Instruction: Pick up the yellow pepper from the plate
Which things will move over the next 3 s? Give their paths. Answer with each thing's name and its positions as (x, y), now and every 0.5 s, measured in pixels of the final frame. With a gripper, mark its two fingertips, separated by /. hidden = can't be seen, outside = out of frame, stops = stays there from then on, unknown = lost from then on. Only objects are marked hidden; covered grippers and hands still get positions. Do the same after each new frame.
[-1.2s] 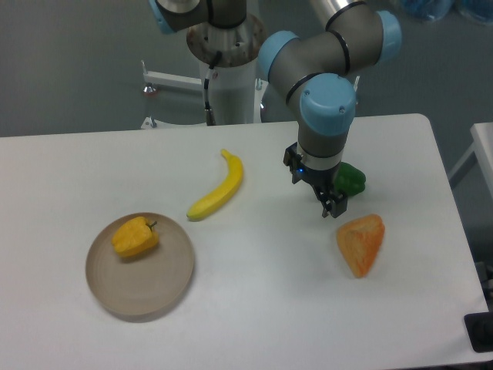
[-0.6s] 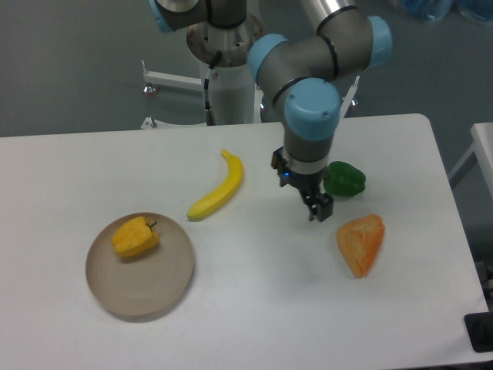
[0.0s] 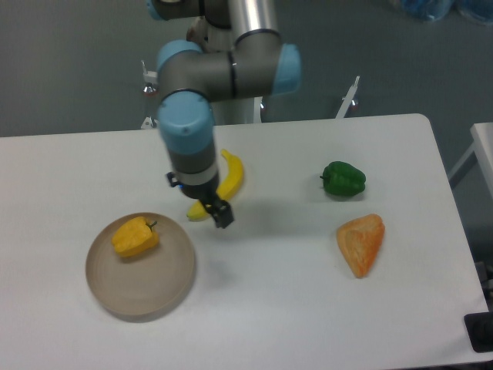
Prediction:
yellow bell pepper: (136, 237) (136, 237) (136, 237) (136, 240) (188, 224) (253, 201) (297, 186)
gripper: (225, 224)/(198, 195) (168, 245)/(141, 219) (153, 247)/(129, 220) (142, 240)/(142, 240) (187, 223)/(187, 223) (268, 196)/(268, 196) (316, 185)/(316, 185)

